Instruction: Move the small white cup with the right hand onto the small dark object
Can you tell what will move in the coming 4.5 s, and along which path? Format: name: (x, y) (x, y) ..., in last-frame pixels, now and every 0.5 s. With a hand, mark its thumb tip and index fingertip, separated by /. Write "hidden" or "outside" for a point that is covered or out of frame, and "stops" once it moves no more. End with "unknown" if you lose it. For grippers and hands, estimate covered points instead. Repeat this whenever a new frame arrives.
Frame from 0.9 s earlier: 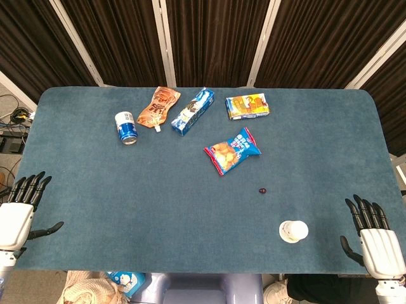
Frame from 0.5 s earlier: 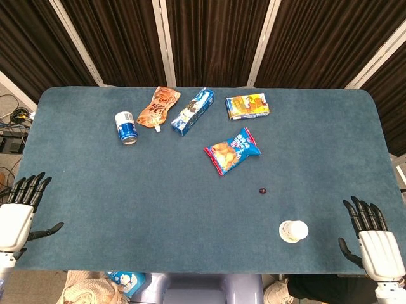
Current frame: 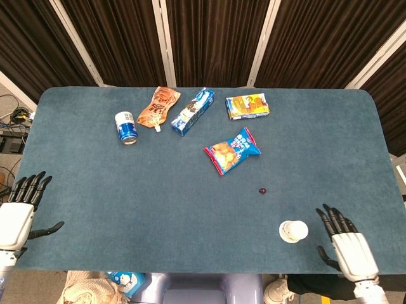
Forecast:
small white cup: (294, 231) (294, 231) (294, 231) (293, 236) (285, 220) (272, 203) (265, 193) (265, 189) stops
right robot hand: (319, 246)/(317, 209) (304, 246)/(299, 211) (300, 245)/(293, 215) (295, 245)/(291, 224) (287, 228)/(284, 210) (273, 210)/(272, 192) (266, 199)/(265, 182) (266, 197)/(265, 172) (282, 202)/(282, 169) (305, 210)/(305, 175)

